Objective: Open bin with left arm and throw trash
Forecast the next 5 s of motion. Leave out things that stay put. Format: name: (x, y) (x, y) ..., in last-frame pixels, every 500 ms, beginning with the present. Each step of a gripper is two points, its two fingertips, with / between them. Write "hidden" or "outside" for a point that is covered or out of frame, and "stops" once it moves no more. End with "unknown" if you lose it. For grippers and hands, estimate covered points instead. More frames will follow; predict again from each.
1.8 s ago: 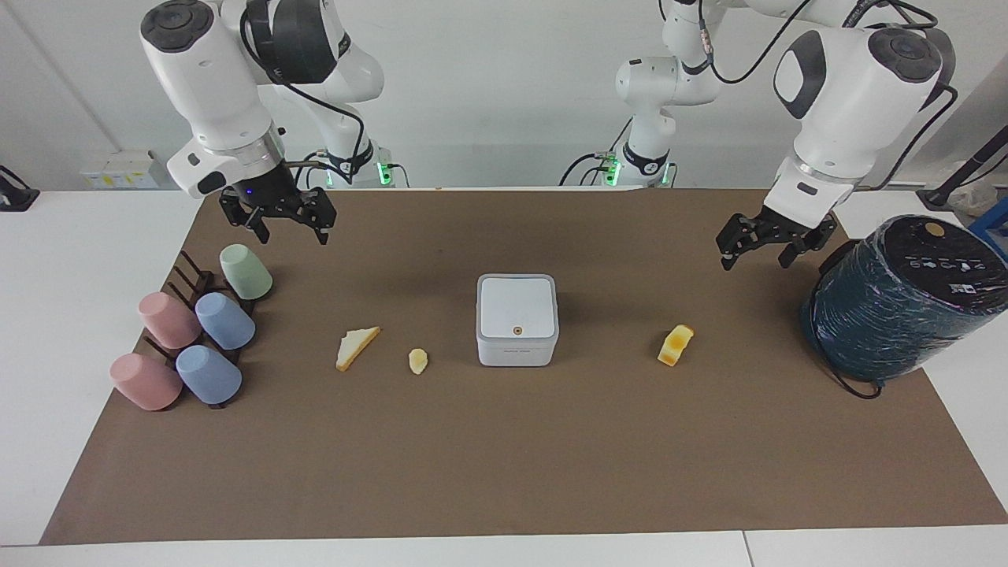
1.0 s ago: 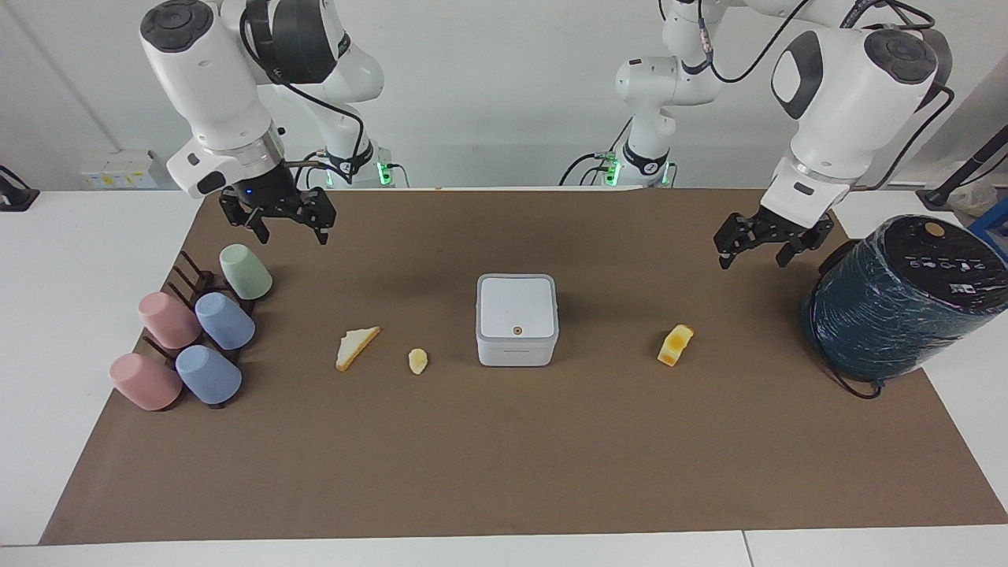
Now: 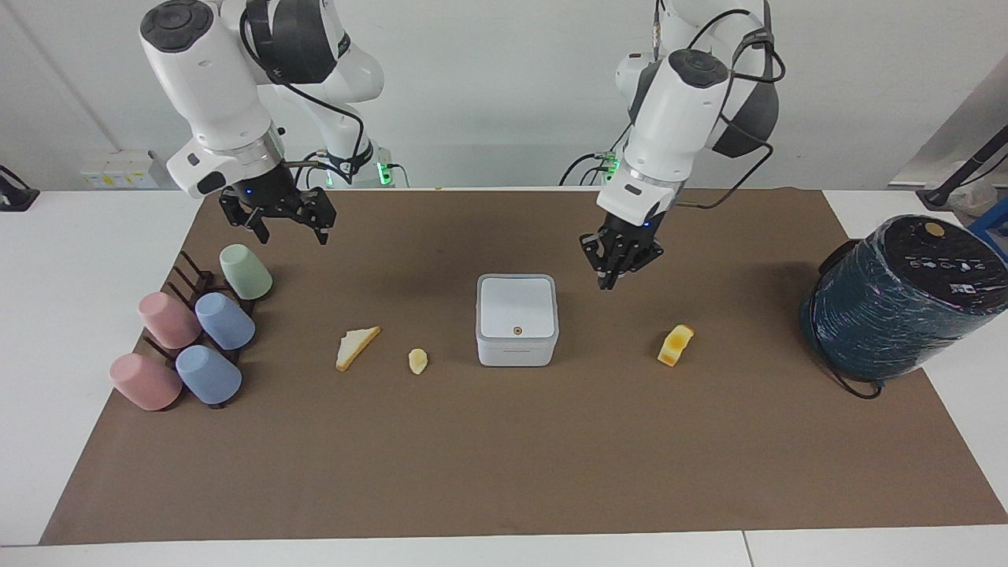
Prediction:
triangular bread slice: (356, 346) (356, 346) (356, 346) (356, 346) (356, 346) (357, 348) (364, 342) (450, 313) (505, 305) (521, 324) (523, 329)
robot's left gripper: (559, 300)/(563, 301) (536, 308)/(537, 308) (514, 316)/(515, 316) (513, 316)/(514, 316) (516, 312)/(518, 312) (570, 305)/(590, 304) (647, 330)/(675, 331) (686, 351)/(716, 358) (676, 355)/(704, 363) (660, 348)/(687, 358) (658, 340)/(678, 347)
robot's right gripper: (268, 238)/(322, 240) (264, 242)/(317, 244) (291, 279)/(339, 282) (316, 328)/(359, 331) (334, 349)/(375, 351) (348, 354)/(367, 355) (384, 331)/(393, 331) (459, 314)/(466, 315) (506, 310)/(514, 311) (492, 306)/(524, 313) (449, 337)/(483, 343)

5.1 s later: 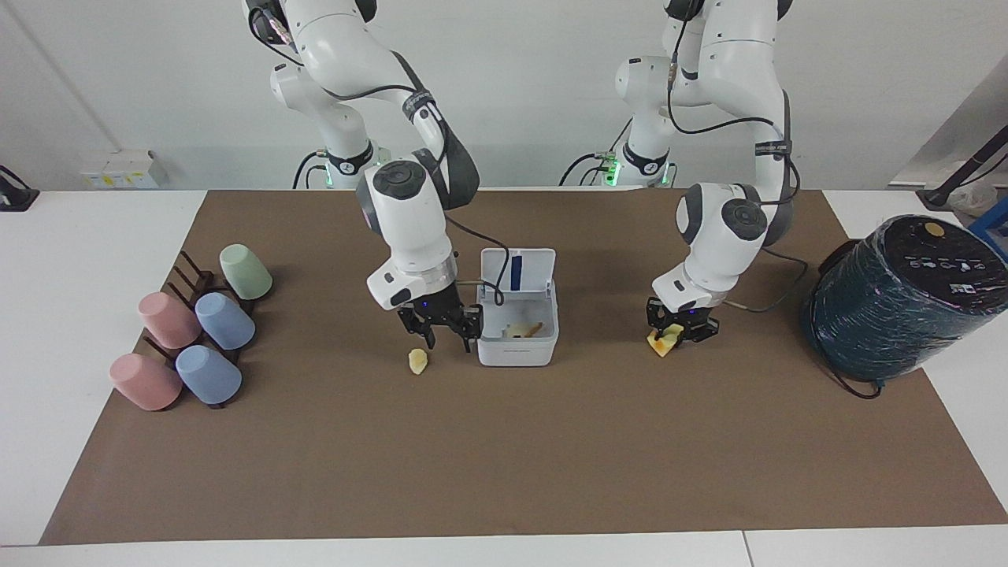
small pale yellow scrap: (417, 361) (417, 361) (422, 361) (421, 353) (416, 338) (417, 333) (446, 324) (494, 317) hidden hidden hidden
yellow-orange food chunk: (666, 339) (665, 340) (624, 322) (539, 292) (518, 299) (529, 316) stops
robot's left gripper: (658, 339)/(677, 346) (663, 342)/(666, 343) (624, 321)/(628, 323) (539, 291)/(543, 292) (511, 294)/(521, 297) (497, 284)/(542, 295) (614, 287)/(665, 294) (746, 254)/(802, 262) (748, 250)/(806, 259) (740, 258)/(797, 265) (739, 257)/(796, 264)
robot's right gripper: (435, 345)/(470, 349) (415, 356)/(448, 350) (414, 357)/(429, 353) (419, 350)/(421, 349) (414, 332)/(416, 331) (414, 327)/(416, 326) (444, 316)/(446, 316) (506, 307)/(508, 307) (493, 308)/(526, 303) (454, 305)/(503, 300) (324, 259)/(378, 257)

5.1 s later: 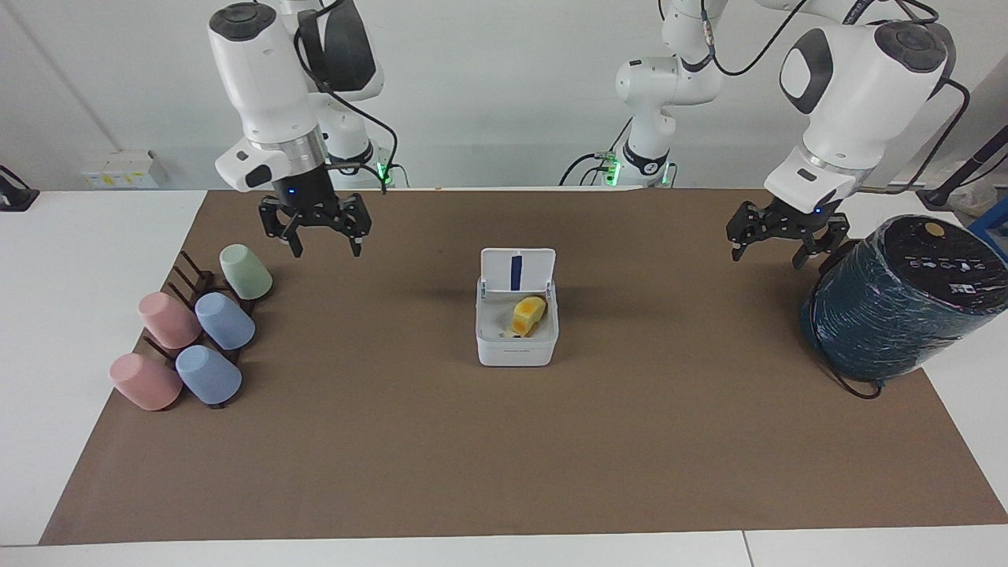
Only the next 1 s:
robot's right gripper: (301, 254)/(356, 254) (250, 234)/(308, 234) (262, 237)/(320, 236)

